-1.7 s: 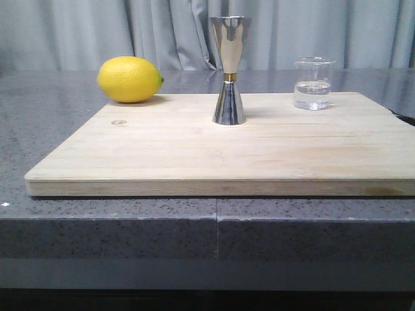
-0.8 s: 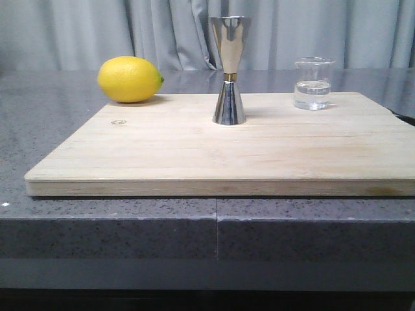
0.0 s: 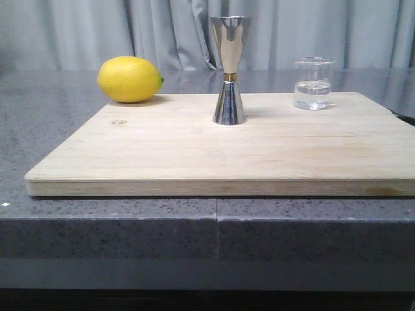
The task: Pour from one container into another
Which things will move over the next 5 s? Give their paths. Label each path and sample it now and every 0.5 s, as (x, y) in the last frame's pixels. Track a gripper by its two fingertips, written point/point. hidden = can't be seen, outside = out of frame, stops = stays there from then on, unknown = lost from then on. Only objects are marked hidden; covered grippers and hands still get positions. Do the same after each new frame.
robot's left gripper: outside outside outside outside outside outside (145, 50)/(181, 53) (198, 63)/(232, 67) (221, 77)/(253, 81) (238, 76)/(271, 80) (243, 77)/(264, 79)

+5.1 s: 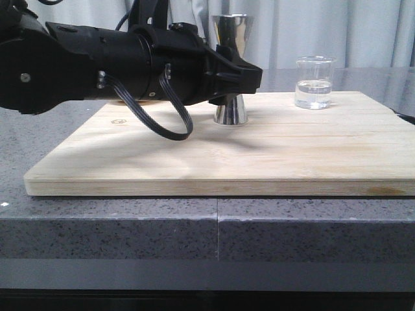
steel double-cone jigger: (231, 70) (237, 62) (243, 54) (247, 48) (249, 49) (251, 50) (254, 50) (256, 50) stops
robot's left gripper: (245, 77)/(262, 79) (249, 78)/(258, 79) (259, 61)/(269, 62) (261, 54)/(270, 55) (263, 55)/(272, 56) (264, 56)/(273, 57) (267, 57)/(276, 58) (271, 55)/(280, 56) stops
robot's right gripper: outside outside (392, 61)/outside (346, 79)/(375, 76) (324, 76)/(355, 73) (310, 85)/(339, 82) (304, 68)/(337, 65) (298, 84)/(330, 81) (291, 91)/(322, 88) (294, 90)/(320, 88) (294, 89)/(319, 87)

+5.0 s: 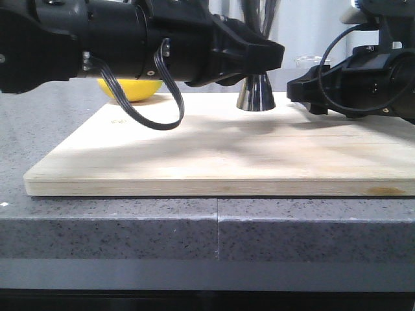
steel double-cone jigger: (259, 50) (259, 50) (259, 51) (263, 54) (269, 59) (276, 64) (281, 67) (283, 68) (285, 68) stops
small clear glass beaker: (313, 82) (315, 70) (319, 51) (328, 12) hidden hidden hidden hidden hidden hidden hidden
robot's left gripper: (273, 56)/(282, 57) (273, 56)/(283, 57) (274, 56)/(283, 57) (276, 59)/(285, 60) (281, 66)/(291, 67) (291, 74)/(300, 76) (297, 73)/(306, 75) (299, 74)/(308, 76) (300, 76)/(309, 78) stops
robot's right gripper: (294, 89)/(319, 87) (294, 88)/(319, 86) (304, 57)/(330, 55) (317, 1)/outside outside outside outside outside outside outside outside

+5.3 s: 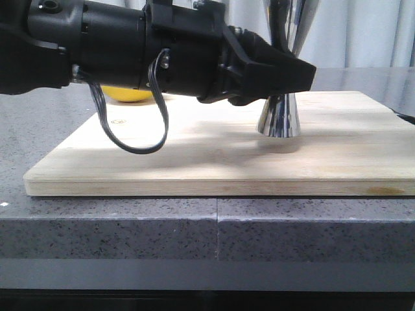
steel double-cone jigger: (287, 67) (284, 66) (281, 65) (282, 65) (272, 62) stops
robot's left gripper: (302, 75)/(311, 78) (299, 75)/(308, 77) (298, 74)/(306, 76) (298, 73)/(306, 75) (289, 72)/(297, 74) stops

